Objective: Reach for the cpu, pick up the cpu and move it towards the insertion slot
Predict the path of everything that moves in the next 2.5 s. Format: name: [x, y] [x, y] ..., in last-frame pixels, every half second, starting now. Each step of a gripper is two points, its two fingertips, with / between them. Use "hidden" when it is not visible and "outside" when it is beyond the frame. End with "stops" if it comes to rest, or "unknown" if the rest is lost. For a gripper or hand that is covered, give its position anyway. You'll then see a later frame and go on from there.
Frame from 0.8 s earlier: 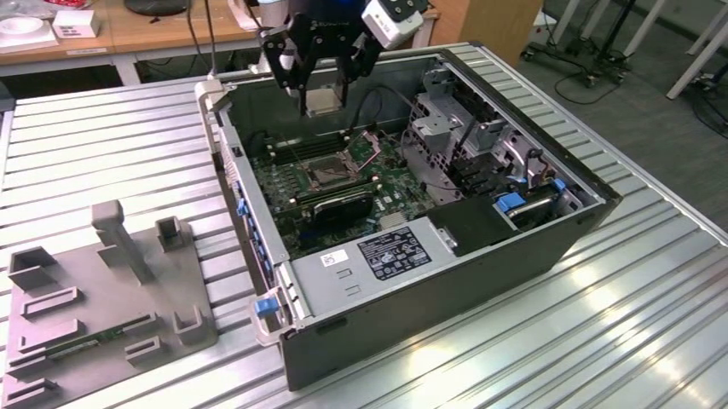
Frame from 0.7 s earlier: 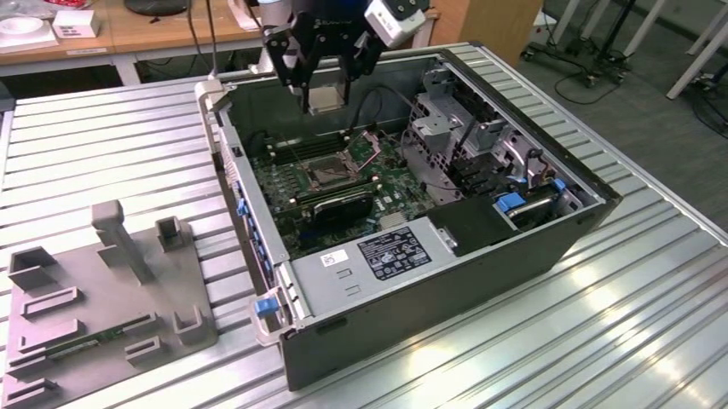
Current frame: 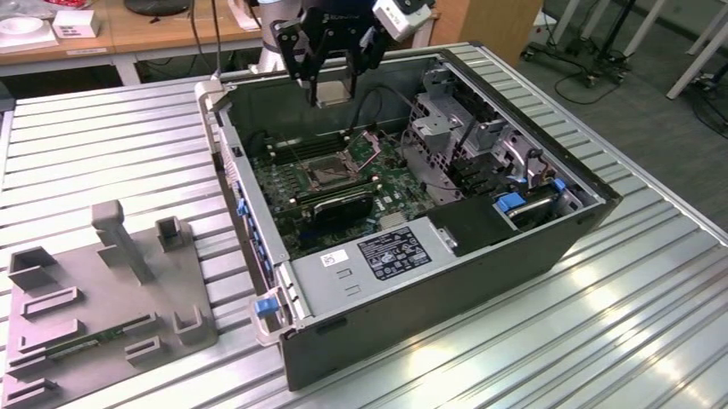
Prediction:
silver square cpu: [331, 92] [333, 86] [335, 80] [337, 75] [339, 70] [341, 66]
gripper: [346, 97]/[314, 103] [348, 92]/[317, 97] [349, 87]/[319, 91] [350, 81]/[320, 86] [352, 76]/[323, 80] [354, 72]/[325, 75]

